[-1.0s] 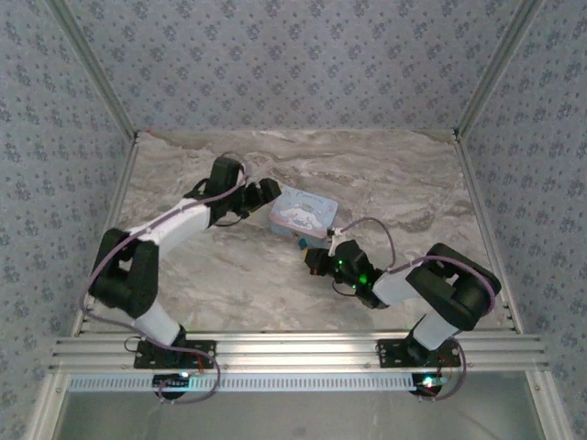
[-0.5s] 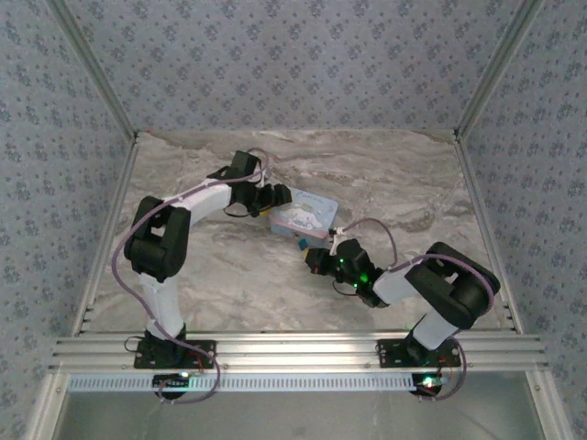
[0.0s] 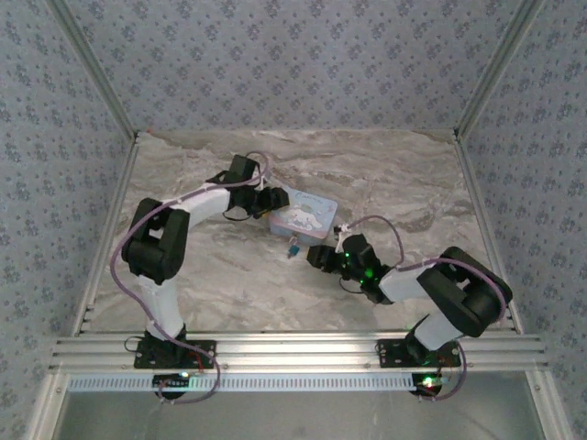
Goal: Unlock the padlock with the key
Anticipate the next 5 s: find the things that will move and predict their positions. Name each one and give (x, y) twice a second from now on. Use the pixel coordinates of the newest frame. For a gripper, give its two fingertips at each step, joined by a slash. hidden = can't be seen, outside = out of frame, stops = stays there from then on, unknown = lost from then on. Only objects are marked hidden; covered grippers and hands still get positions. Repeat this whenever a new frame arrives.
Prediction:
small blue padlock: (293, 248) (297, 245) (297, 246) (297, 244) (296, 244) (296, 246) (297, 247) (302, 245) (314, 244) stops
small metal key: (290, 256) (291, 250) (291, 249) (291, 249) (291, 250) (291, 251) (293, 253) (298, 250) (309, 249) stops
robot's left gripper: (274, 211)/(288, 205) (268, 221)/(280, 214) (268, 223)/(280, 215) (268, 223)/(280, 215) (268, 222)/(279, 215) (268, 222)/(279, 215) (267, 222)/(279, 215) (267, 224)/(278, 217) (263, 227)/(278, 218) (266, 226)/(282, 218) (295, 215)/(310, 211)
robot's right gripper: (307, 251)/(316, 253) (307, 231)/(317, 231) (301, 243)/(311, 243) (296, 240)/(306, 239) (294, 238)/(302, 238) (297, 239)/(301, 239) (301, 240)/(301, 240) (307, 238)/(308, 238) (319, 237)/(319, 237) stops

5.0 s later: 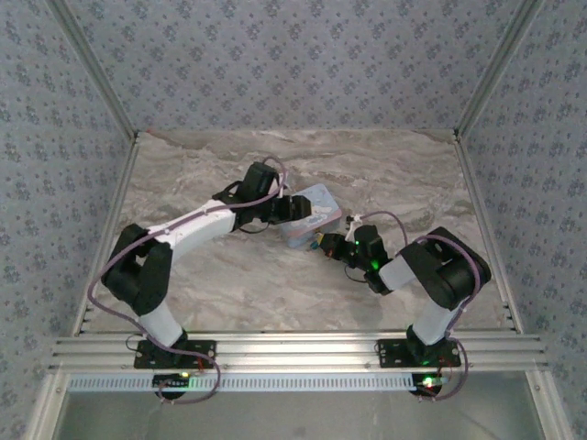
small blue padlock: (315, 244) (318, 238) (327, 236) (332, 252) (327, 285) (319, 284) stops
small metal key: (309, 249) (314, 245) (322, 241) (330, 259) (327, 294) (320, 293) stops
robot's left gripper: (295, 215)/(310, 211) (295, 221)/(311, 217) (291, 218)/(308, 213) (252, 204)/(274, 198) (235, 211)/(258, 203) (227, 207)/(250, 198) (173, 202)/(203, 192) (153, 210)/(186, 203) (161, 213)/(193, 210) (170, 214)/(201, 213) (168, 209)/(198, 207)
robot's right gripper: (320, 238)/(321, 238) (325, 233)/(325, 233) (333, 229)/(333, 230) (336, 245)/(336, 245) (326, 278)/(326, 278) (321, 264)/(327, 263) (375, 215)/(399, 215) (399, 226)/(431, 233) (391, 212)/(422, 214) stops

